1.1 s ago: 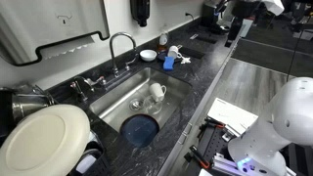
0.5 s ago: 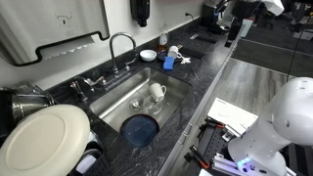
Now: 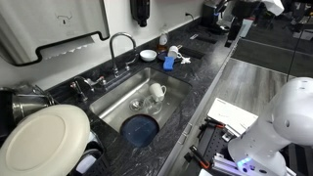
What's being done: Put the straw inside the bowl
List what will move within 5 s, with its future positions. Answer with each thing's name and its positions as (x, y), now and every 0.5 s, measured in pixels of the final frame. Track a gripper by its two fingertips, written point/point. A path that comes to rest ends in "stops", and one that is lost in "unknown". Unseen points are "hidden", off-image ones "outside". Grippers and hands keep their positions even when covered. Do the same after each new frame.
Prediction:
gripper: (229, 38)/(227, 47) (229, 38)/(227, 47) (210, 38)/(207, 48) (181, 53)/(178, 63) (165, 64)/(163, 75) (156, 77)/(154, 88) (154, 80)/(152, 91) (147, 84)/(146, 96) (141, 84)/(141, 96) (140, 88)/(140, 98) (139, 92)/(138, 99)

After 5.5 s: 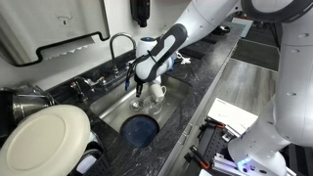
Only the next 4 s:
clear plastic straw: (149, 103) (148, 95) (142, 89) (135, 84) (128, 99) (134, 116) (136, 121) (138, 123) (136, 128)
gripper: (138, 95)/(138, 97) (137, 89)/(137, 90) (135, 78)/(135, 79) (123, 72)/(122, 73) (115, 89)/(115, 90) (121, 106)/(121, 107) (124, 114)/(123, 115) (125, 116)/(124, 118) (128, 114)/(124, 119)

